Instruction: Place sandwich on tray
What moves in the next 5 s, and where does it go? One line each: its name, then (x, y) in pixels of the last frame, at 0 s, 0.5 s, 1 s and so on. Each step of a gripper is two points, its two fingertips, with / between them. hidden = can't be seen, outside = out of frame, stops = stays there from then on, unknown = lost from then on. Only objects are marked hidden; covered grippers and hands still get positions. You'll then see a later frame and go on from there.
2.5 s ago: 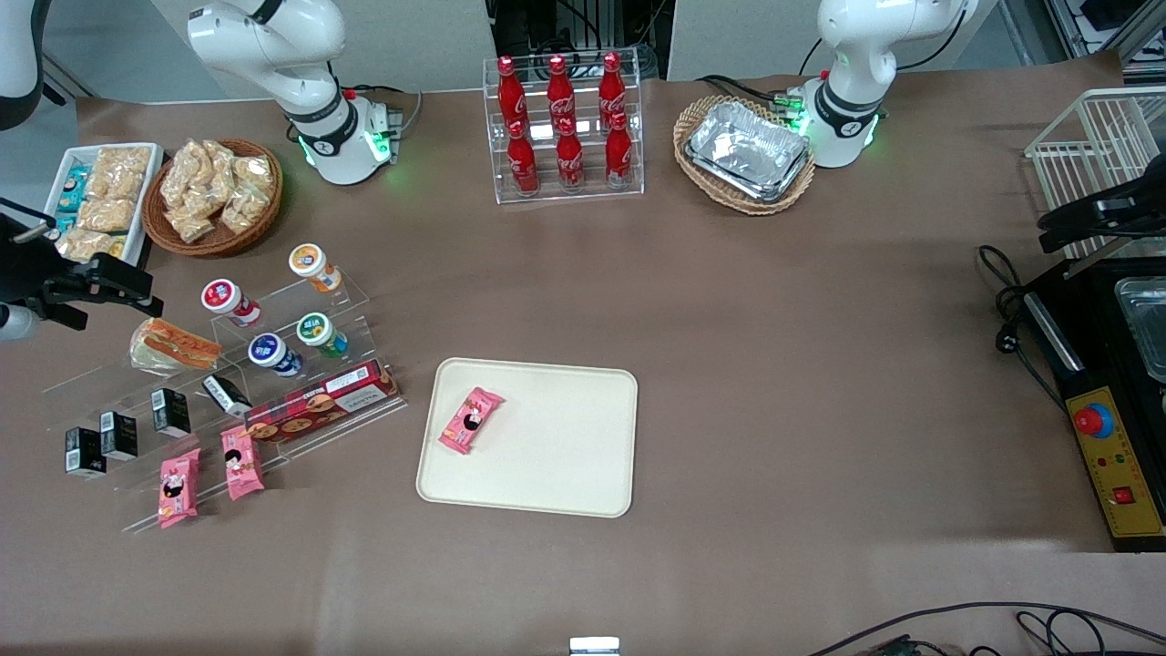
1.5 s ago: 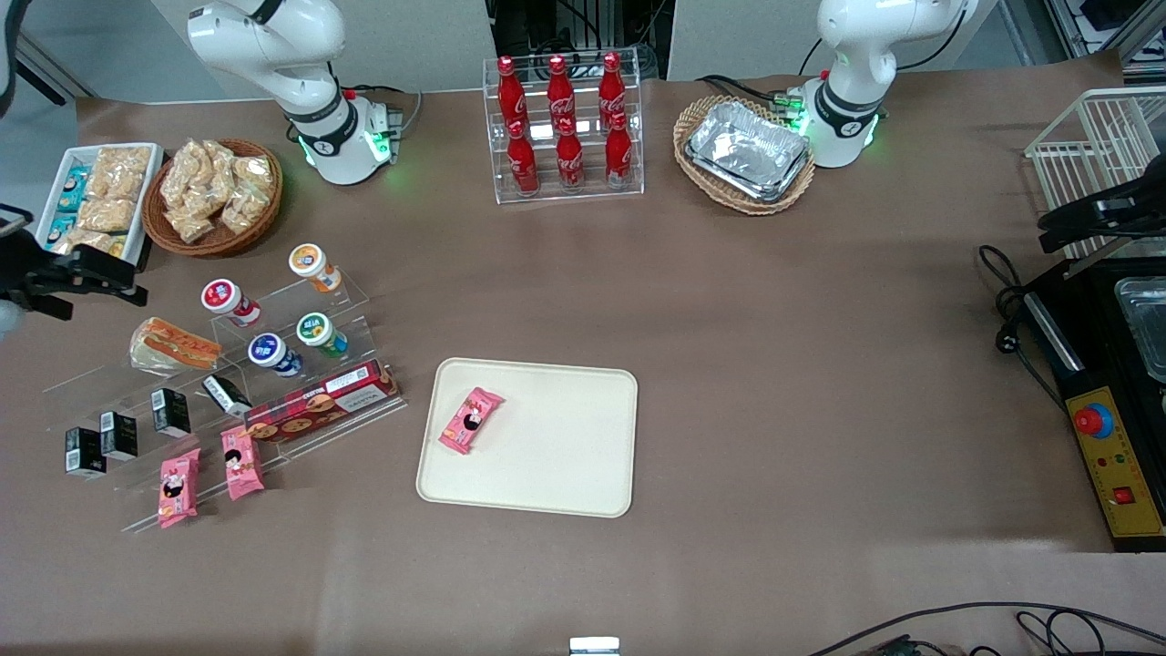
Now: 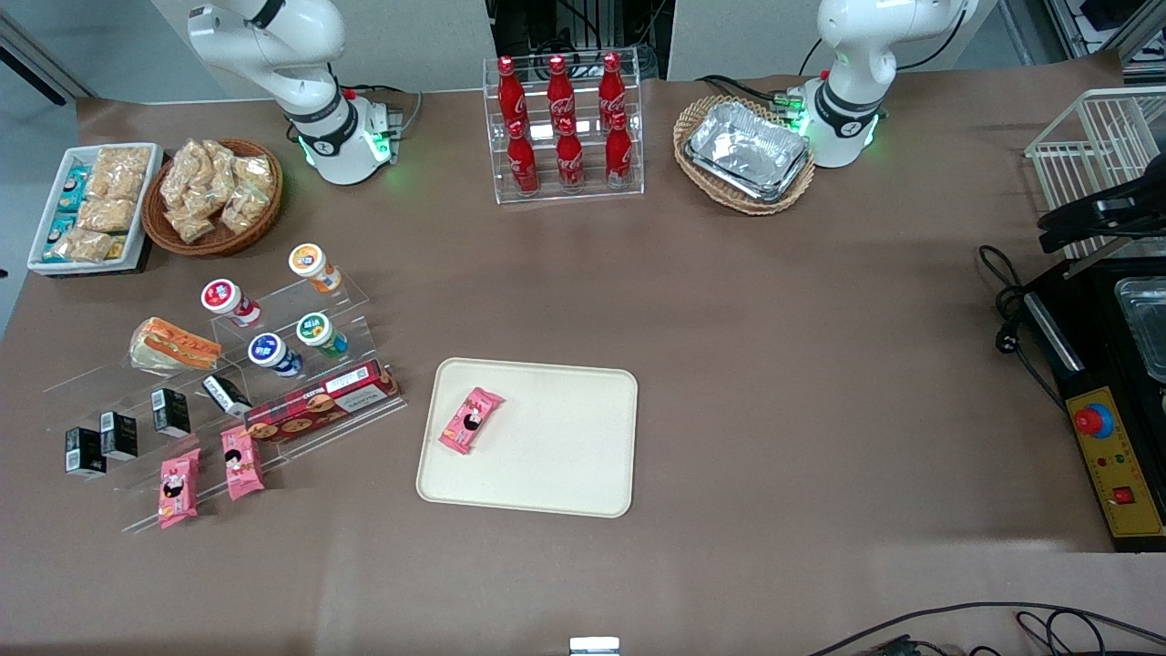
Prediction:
wrapped triangular sandwich: (175, 346) (175, 346) (175, 346) (175, 346) (175, 346) (175, 346) (175, 346) (169, 345) (155, 341) (117, 334) (109, 354)
black two-finger gripper: outside outside (73, 328)/(44, 390) (119, 336)/(90, 396) (137, 317)/(108, 374) (148, 305)/(118, 359) (165, 316)/(135, 366) (169, 321)/(141, 370) (154, 319)/(130, 364) (114, 311)/(92, 357) (103, 328)/(82, 377)

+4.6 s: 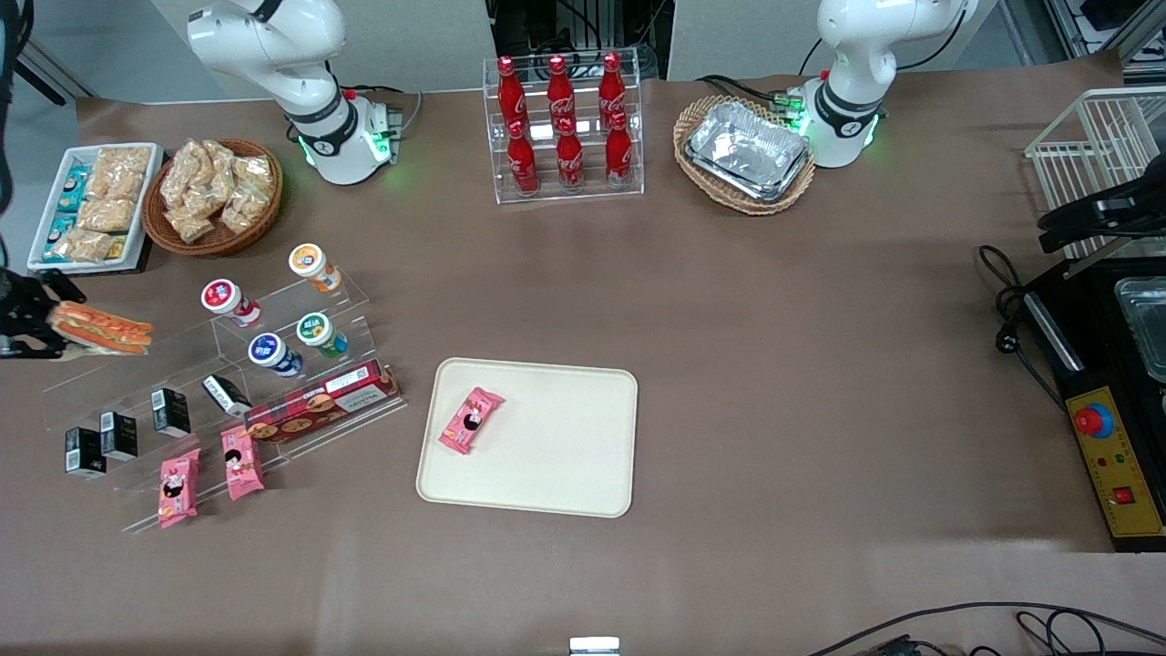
wrapped triangular sandwich: (98, 332) (116, 362) (288, 440) (434, 466) (504, 455) (516, 449) stops
black two-finger gripper: (95, 308)/(73, 355) (109, 337)/(89, 386) (282, 422)/(270, 465) (430, 450)/(420, 486) (502, 442)/(491, 475) (516, 438)/(506, 469) (513, 438)/(485, 464) (496, 443)/(429, 458) (478, 448)/(374, 453) (378, 396)/(266, 430) (205, 352)/(121, 356)

